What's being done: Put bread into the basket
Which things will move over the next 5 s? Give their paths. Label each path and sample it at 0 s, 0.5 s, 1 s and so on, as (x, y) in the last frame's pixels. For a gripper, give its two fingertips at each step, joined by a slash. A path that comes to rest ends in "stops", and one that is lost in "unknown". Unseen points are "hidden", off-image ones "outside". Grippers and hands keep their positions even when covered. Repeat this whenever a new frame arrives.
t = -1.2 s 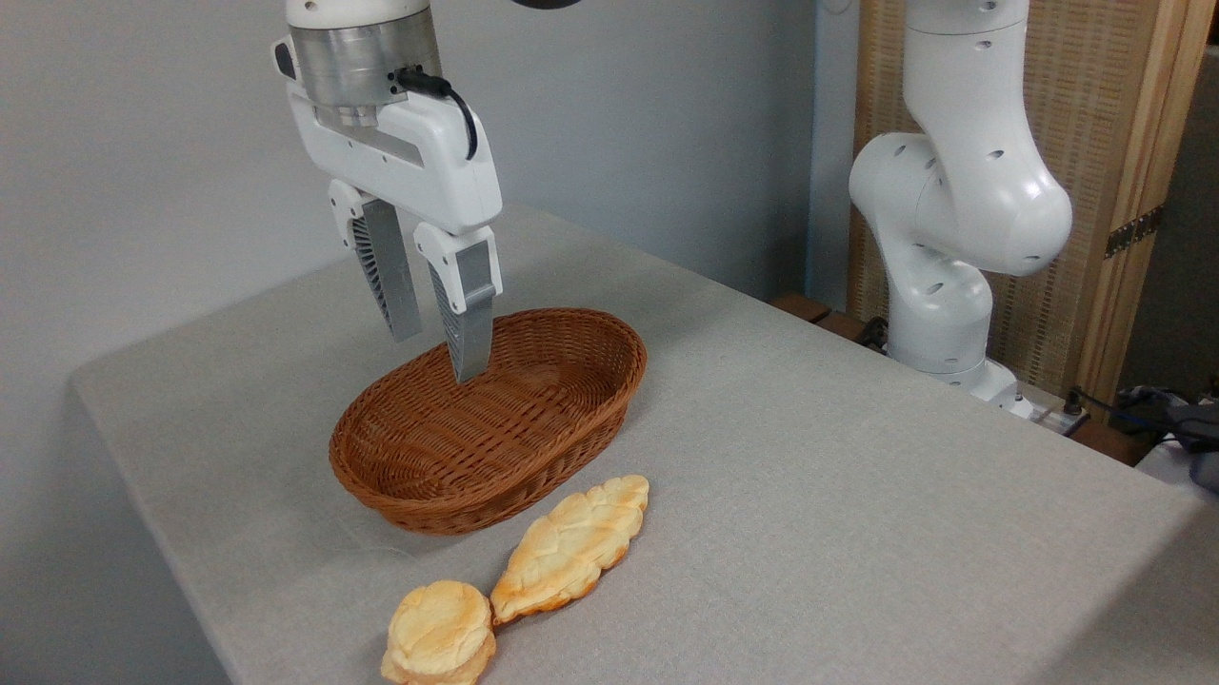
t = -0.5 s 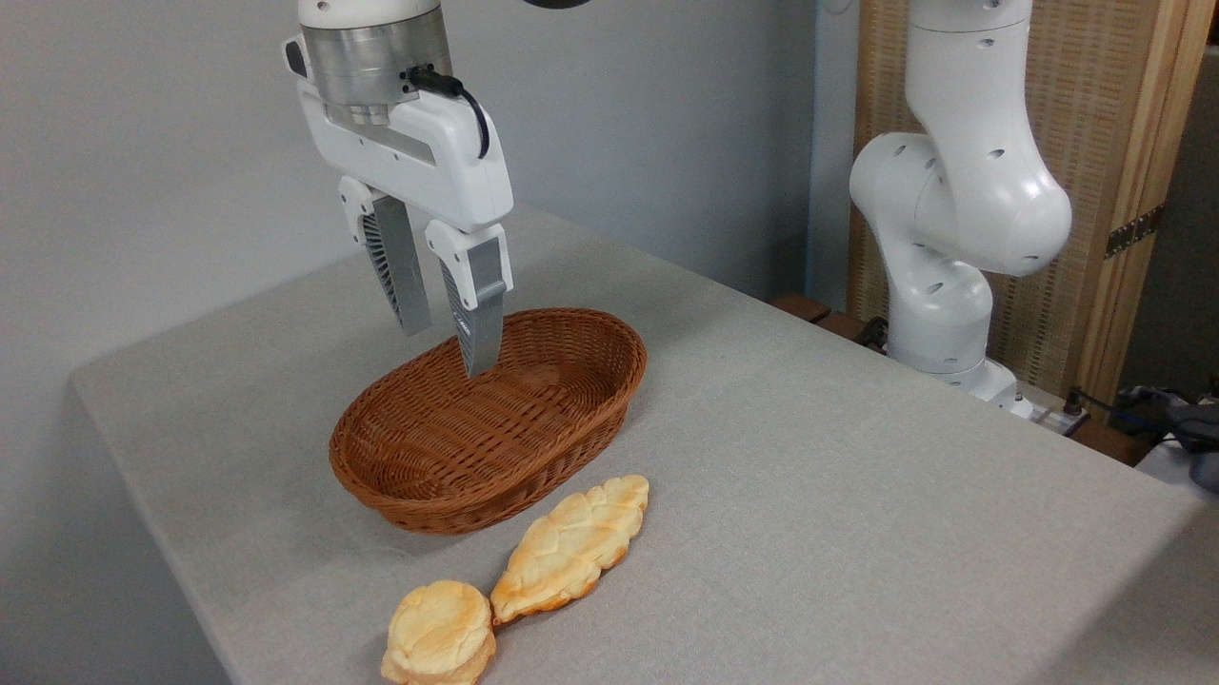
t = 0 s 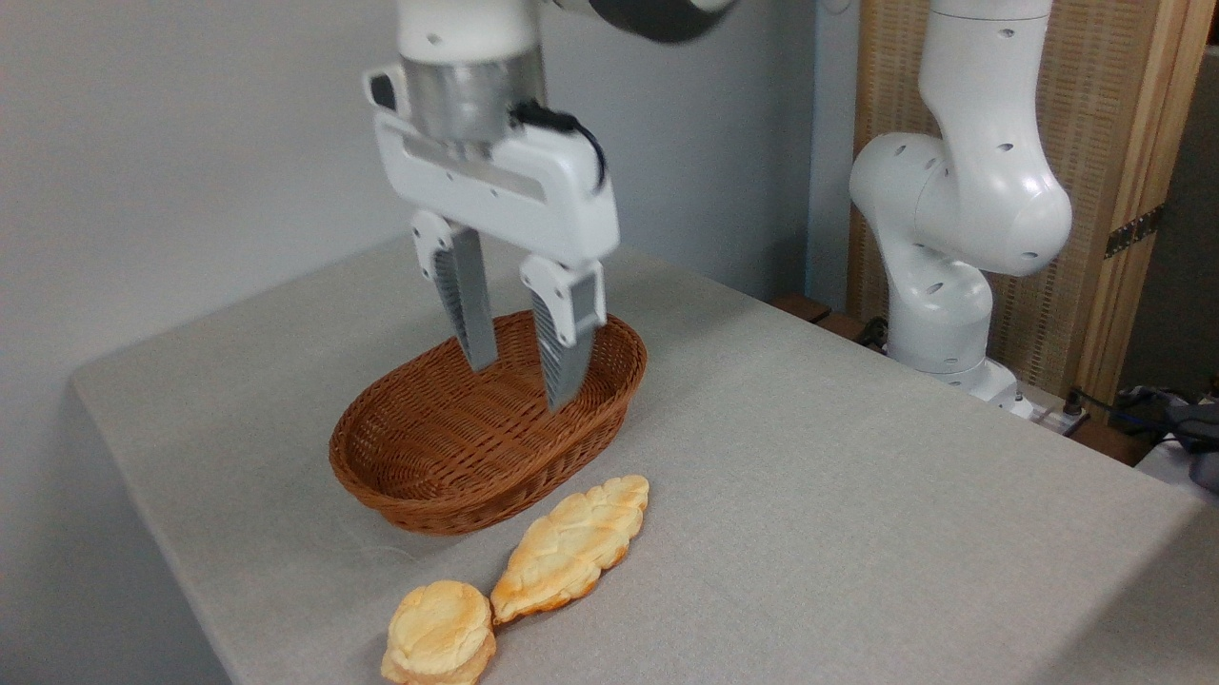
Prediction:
round bread bun: (438, 636) (438, 636) (432, 633) (427, 630) (421, 628) (409, 591) (393, 430) (438, 377) (456, 380) (475, 383) (486, 384)
robot gripper: (482, 367)/(558, 407) (451, 460)/(531, 508) (434, 504)/(510, 555) (416, 547)/(488, 602) (398, 590)/(467, 649) (408, 567)/(446, 590) (395, 405)/(430, 427) (434, 354)/(461, 374) (431, 338)/(472, 368) (428, 322)/(483, 363) (427, 312)/(490, 360)

